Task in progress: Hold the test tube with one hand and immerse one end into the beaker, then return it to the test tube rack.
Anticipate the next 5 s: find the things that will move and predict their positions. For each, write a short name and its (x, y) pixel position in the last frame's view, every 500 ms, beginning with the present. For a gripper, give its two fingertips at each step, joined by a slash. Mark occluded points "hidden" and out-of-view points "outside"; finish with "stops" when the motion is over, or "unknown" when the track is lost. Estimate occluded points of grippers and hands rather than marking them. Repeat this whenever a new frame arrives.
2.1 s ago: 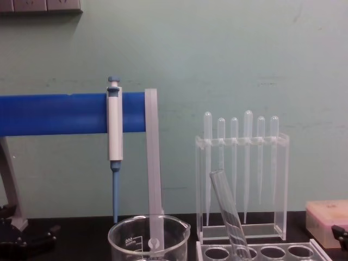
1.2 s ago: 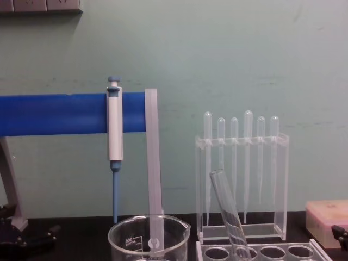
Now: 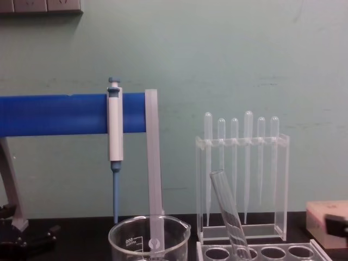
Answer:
glass test tube: (234, 233) (234, 233) (234, 233) (234, 233) (238, 222) (252, 189) (250, 144) (200, 122) (168, 139) (159, 178) (156, 204)
robot's right gripper: (328, 225)/outside (233, 203)/(264, 173) (201, 209)/(232, 180) (203, 205)/(222, 188) (213, 192)/(220, 186) (233, 138)/(241, 134) (234, 91)/(243, 88) (183, 69)/(193, 67) (149, 82)/(160, 79) (142, 132)/(153, 128) (140, 171)/(151, 166)

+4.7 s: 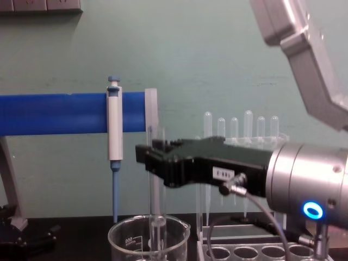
glass test tube: (158, 198) (155, 208) (152, 218) (151, 222) stops
robot's right gripper: (143, 153)/(153, 149) (139, 175)/(149, 170) (136, 181)/(147, 176) stops

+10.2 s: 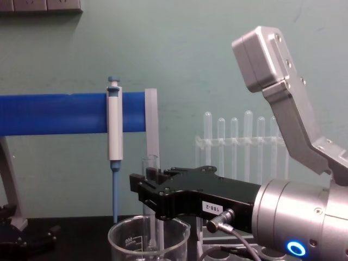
glass test tube: (151, 222) (151, 222) (151, 222) (151, 222) (151, 222) (151, 222) (151, 222) (151, 222) (150, 221) (149, 212) (145, 170)
robot's right gripper: (137, 182)/(147, 176) (137, 182)/(147, 176) (137, 182)/(147, 176) (137, 182)/(147, 176) (137, 182)/(147, 176) (137, 182)/(147, 176) (137, 182)/(148, 176) (137, 182)/(147, 176) (137, 182)/(147, 176) (134, 172)/(145, 167) (130, 115)/(141, 112)

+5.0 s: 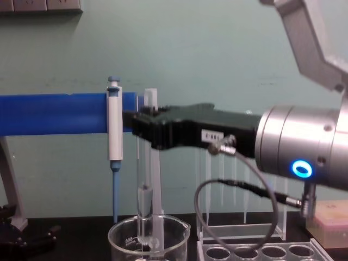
glass test tube: (145, 170) (156, 114) (222, 110) (232, 139) (242, 168) (251, 197) (252, 215) (251, 226) (249, 229) stops
robot's right gripper: (130, 115)/(141, 112) (146, 57)/(158, 55) (213, 61)/(223, 59) (239, 109)/(249, 106) (240, 134)/(250, 130) (238, 153)/(248, 150) (237, 175)/(247, 171) (238, 187)/(247, 183) (226, 184)/(252, 172) (241, 124)/(285, 110) (347, 107)/outside

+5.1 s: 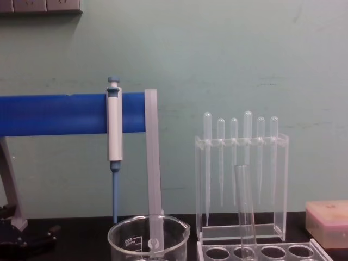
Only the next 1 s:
robot's right gripper: outside outside (341, 225)/outside

